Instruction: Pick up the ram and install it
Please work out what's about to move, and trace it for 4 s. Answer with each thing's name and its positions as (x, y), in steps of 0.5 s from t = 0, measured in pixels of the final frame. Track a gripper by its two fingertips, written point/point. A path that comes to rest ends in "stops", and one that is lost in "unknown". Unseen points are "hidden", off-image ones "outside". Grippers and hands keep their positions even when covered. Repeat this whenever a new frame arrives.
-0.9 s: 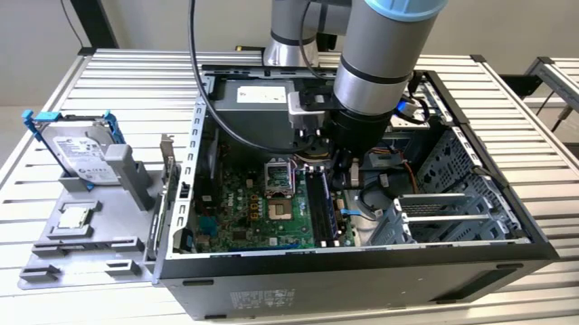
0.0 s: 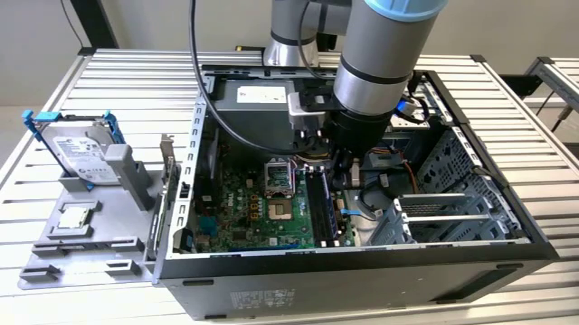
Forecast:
gripper: (334, 187)/(334, 187) (334, 187)/(334, 187) (333, 189)/(333, 189) (332, 192)/(332, 192) (331, 195)/(331, 195) (331, 194)/(331, 194) (334, 186)/(334, 186) (337, 179)/(337, 179) (338, 174)/(338, 174)

